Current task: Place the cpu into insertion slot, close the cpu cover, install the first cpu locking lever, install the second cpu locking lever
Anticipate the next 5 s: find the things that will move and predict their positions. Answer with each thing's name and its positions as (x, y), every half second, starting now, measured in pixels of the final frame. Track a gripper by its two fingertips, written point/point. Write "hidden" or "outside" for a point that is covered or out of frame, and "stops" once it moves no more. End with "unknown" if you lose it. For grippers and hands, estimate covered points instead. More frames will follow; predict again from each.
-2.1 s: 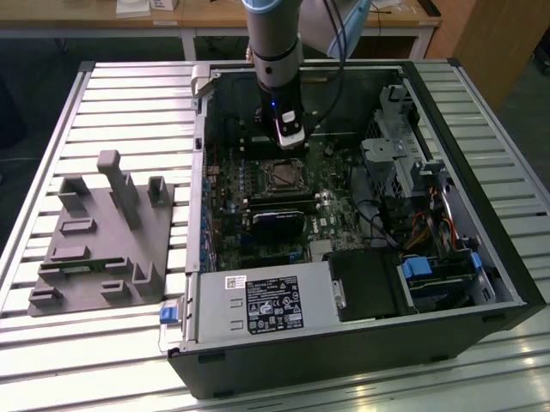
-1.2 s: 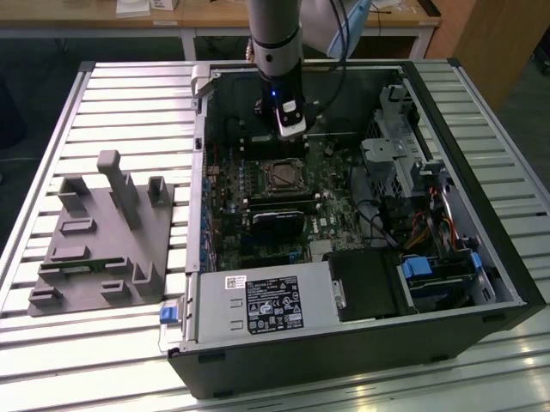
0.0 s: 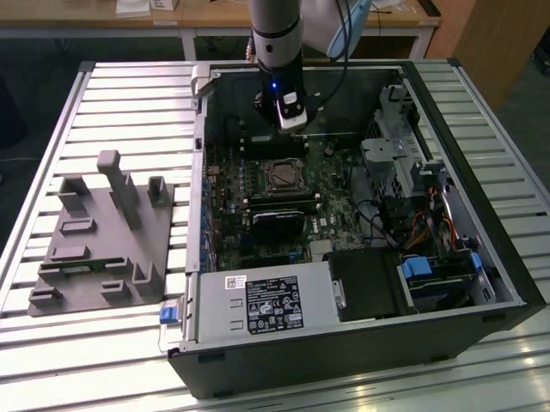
black robot gripper: (282, 145)/(285, 144) (281, 147)/(285, 146) (281, 149)/(284, 148) (282, 157)/(286, 156) (283, 165)/(286, 164) (282, 169)/(285, 168) stops

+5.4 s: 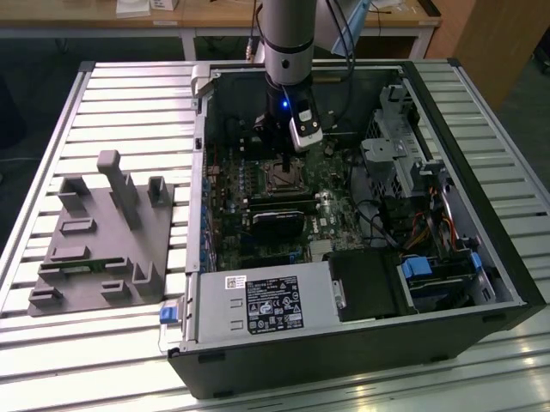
black robot gripper: (284, 172)/(288, 171) (284, 172)/(288, 171) (285, 169)/(288, 169) (285, 166)/(289, 165) (285, 161)/(289, 161) (285, 158)/(289, 158) (285, 156)/(289, 155) (286, 157)/(289, 157) (286, 159)/(289, 158) stops

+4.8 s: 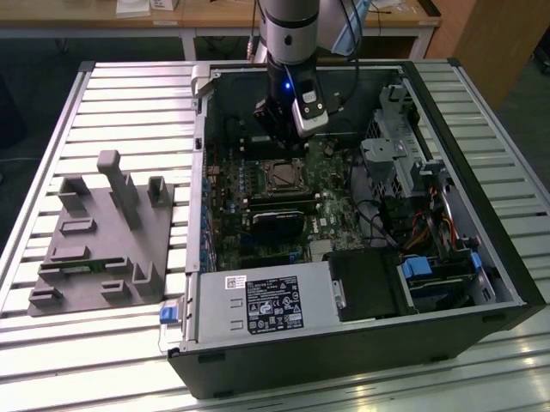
black robot gripper: (286, 161)/(290, 160) (287, 164)/(290, 163) (288, 169)/(291, 168) (288, 173)/(291, 172) (287, 177)/(290, 176) (285, 179)/(288, 178) (283, 181)/(286, 180) (281, 183)/(284, 182) (278, 186)/(281, 185) (275, 189)/(278, 188) (274, 192)/(277, 191)

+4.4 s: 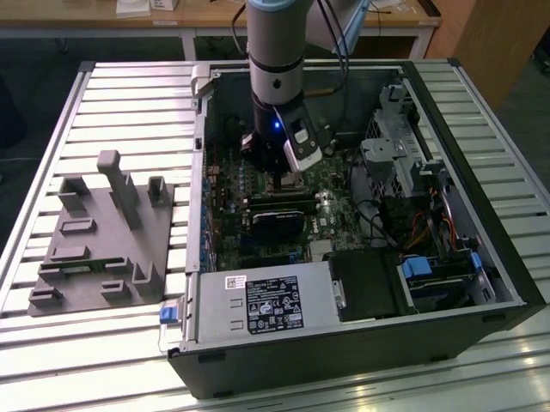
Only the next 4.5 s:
black robot gripper: (275, 189)/(278, 188) (274, 191)/(277, 190) (273, 193)/(276, 192) (272, 195)/(275, 194) (271, 197)/(274, 196) (270, 199)/(274, 198) (270, 202)/(273, 201) stops

